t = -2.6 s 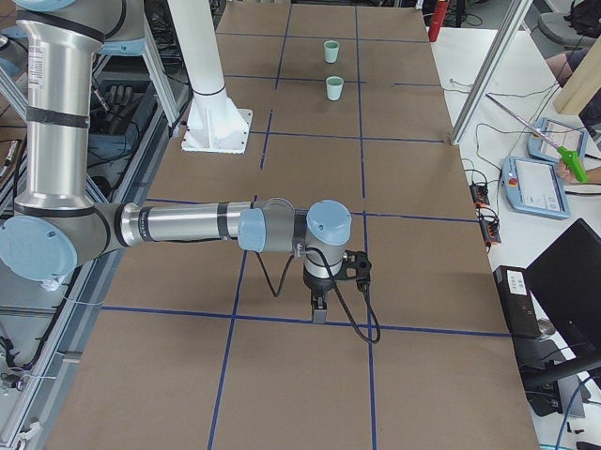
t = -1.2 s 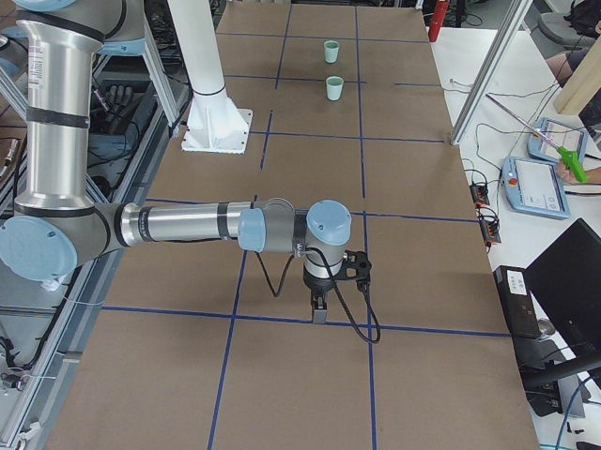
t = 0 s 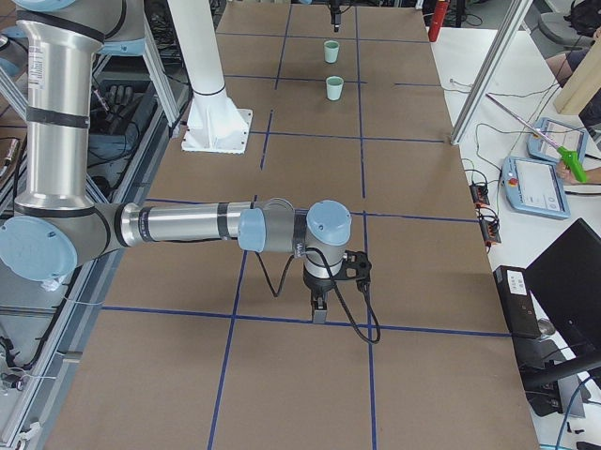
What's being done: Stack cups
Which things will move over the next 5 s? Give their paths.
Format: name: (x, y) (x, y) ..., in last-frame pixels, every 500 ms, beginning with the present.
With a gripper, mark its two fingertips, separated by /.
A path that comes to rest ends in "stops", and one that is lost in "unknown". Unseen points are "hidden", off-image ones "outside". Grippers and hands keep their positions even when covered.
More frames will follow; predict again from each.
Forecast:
pale green cup: (332, 52) (332, 52) (332, 52) (333, 51) (333, 53) (333, 57) (334, 60) (335, 64) (337, 68) (336, 75) (334, 83)
right gripper: (336, 32)/(333, 24) (334, 38)/(332, 32) (332, 44)/(331, 40) (332, 45)/(331, 43) (332, 46)/(331, 44) (330, 50)/(329, 48) (330, 54)/(329, 52) (332, 57)/(330, 56) (333, 61)/(331, 60) (337, 59)/(333, 55) (342, 54)/(334, 45)

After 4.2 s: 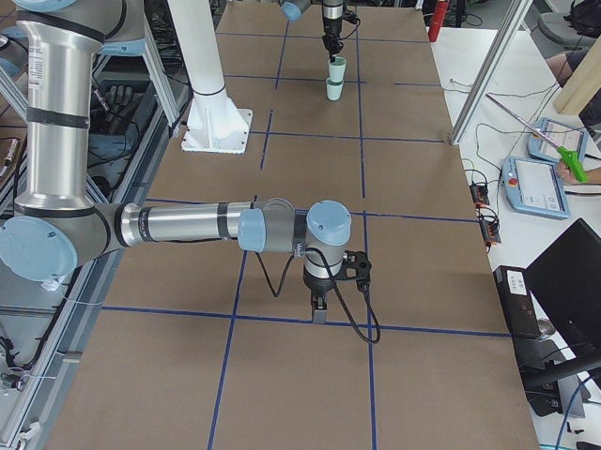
pale green cup: (337, 69) (335, 78) (334, 83) stops
right gripper: (333, 62)/(332, 61) (339, 57)/(333, 52) (342, 41)/(336, 33) (343, 16)/(340, 8) outside outside outside outside outside outside outside

